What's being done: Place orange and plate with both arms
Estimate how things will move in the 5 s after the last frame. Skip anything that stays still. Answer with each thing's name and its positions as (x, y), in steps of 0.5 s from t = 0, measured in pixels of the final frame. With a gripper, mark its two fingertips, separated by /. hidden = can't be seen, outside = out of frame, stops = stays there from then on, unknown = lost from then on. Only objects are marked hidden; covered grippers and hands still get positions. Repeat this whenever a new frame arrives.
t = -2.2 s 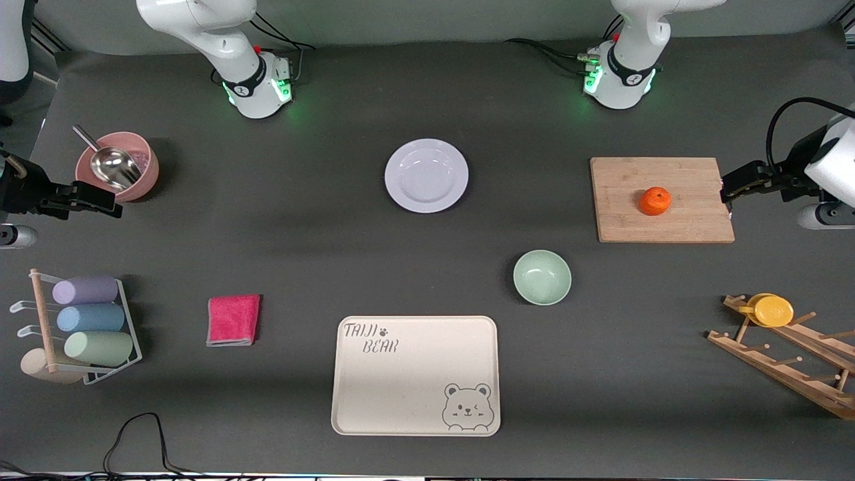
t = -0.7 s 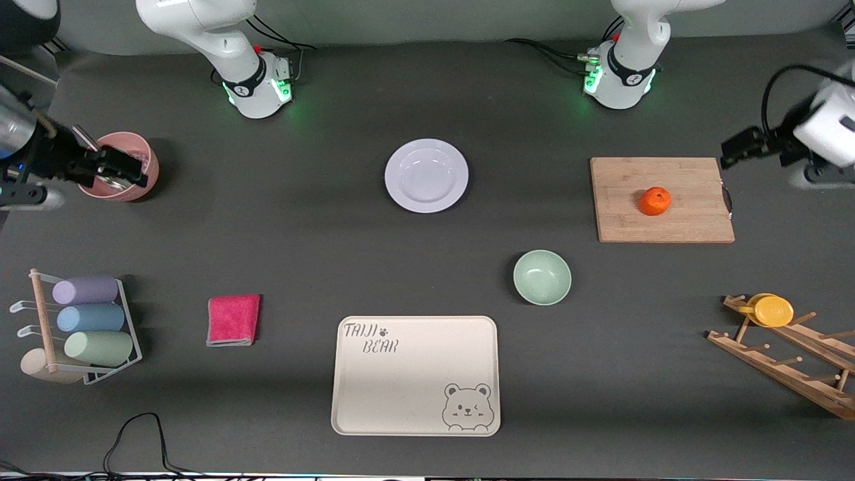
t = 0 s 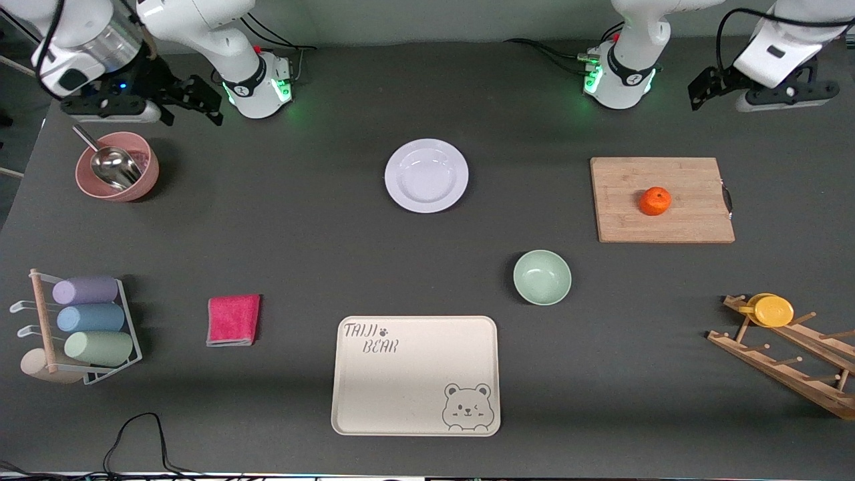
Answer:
orange: (655, 200) (655, 200) (655, 200) (655, 200) (655, 200) (655, 200) (701, 186) (749, 171) (774, 140) (620, 154) (537, 164)
robot's left gripper: (695, 106)/(744, 102) (676, 152)/(718, 148) (668, 176)/(707, 173) (655, 191)/(690, 186) (639, 205)/(672, 200) (641, 206)/(666, 204) (655, 206)/(682, 204) (723, 181)/(759, 176) (768, 135)/(812, 128) (593, 159)/(629, 150) (440, 169)/(469, 159)
robot's right gripper: (174, 122)/(219, 122) (204, 113)/(248, 110) (252, 122)/(287, 111) (301, 148)/(324, 132) (331, 168)/(343, 152) (339, 180)/(346, 164) (343, 183)/(348, 170) (345, 188)/(350, 176) (349, 187)/(352, 180) stops

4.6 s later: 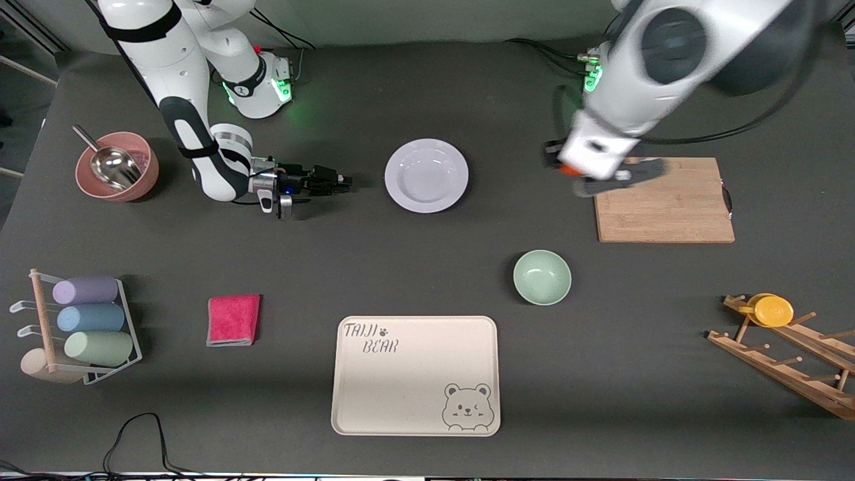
orange: (574, 160) (526, 166) (477, 171) (429, 176) (426, 176) hidden (426, 176) (426, 176) (428, 177) (430, 180) (425, 186)
robot's left gripper: (547, 164)/(581, 155) (427, 175)/(454, 165) (408, 185)/(432, 177) (417, 183)/(440, 175) (412, 181)/(443, 172) (424, 192)/(457, 180) (534, 221)/(574, 202) (701, 234)/(746, 216) (754, 227)/(802, 210) (792, 209)/(847, 197) (763, 200)/(821, 194)
robot's right gripper: (350, 187)/(352, 181) (350, 189)/(353, 184) (350, 191)/(353, 185) (350, 191)/(353, 184) (350, 191)/(353, 184) (352, 191)/(355, 184) (371, 191)/(374, 184) (391, 191)/(394, 183) (392, 192)/(395, 187) (397, 190)/(397, 189) (391, 195)/(391, 195)

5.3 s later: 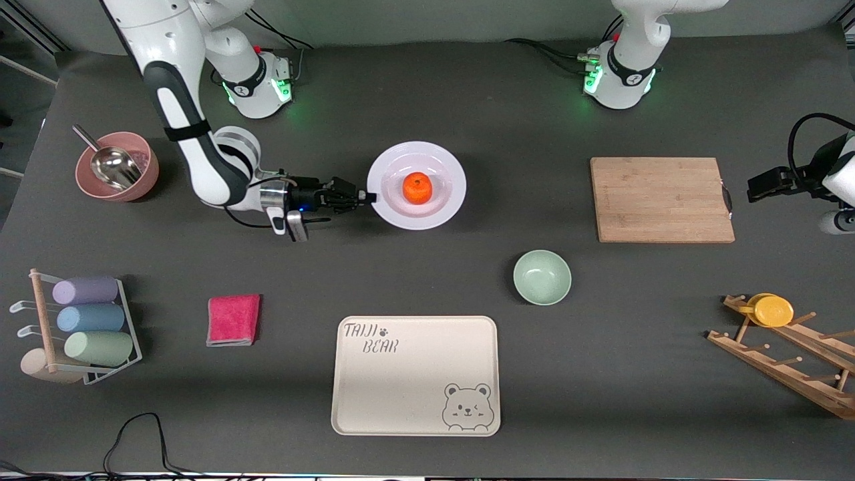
orange: (417, 187) (415, 245) (417, 327) (419, 368) (417, 367) stops
pale lavender plate: (415, 184) (414, 243) (417, 323) (419, 365) stops
robot's left gripper: (752, 197)/(810, 192) (744, 196)/(799, 193) (734, 197)/(789, 193) (735, 202)/(792, 198) (721, 204)/(780, 203) (739, 212)/(798, 211) (746, 211)/(806, 211) (747, 208)/(807, 208) (742, 196)/(800, 197) (733, 198)/(791, 200) (733, 200)/(792, 203)
robot's right gripper: (378, 199)/(378, 198) (371, 256)/(371, 256) (372, 342)/(372, 342) (374, 377)/(375, 376) (374, 372)/(374, 372) (373, 370)/(373, 370) (368, 366)/(372, 365) (320, 363)/(333, 359) (210, 334)/(242, 319) (105, 248)/(150, 238) (79, 214)/(129, 207)

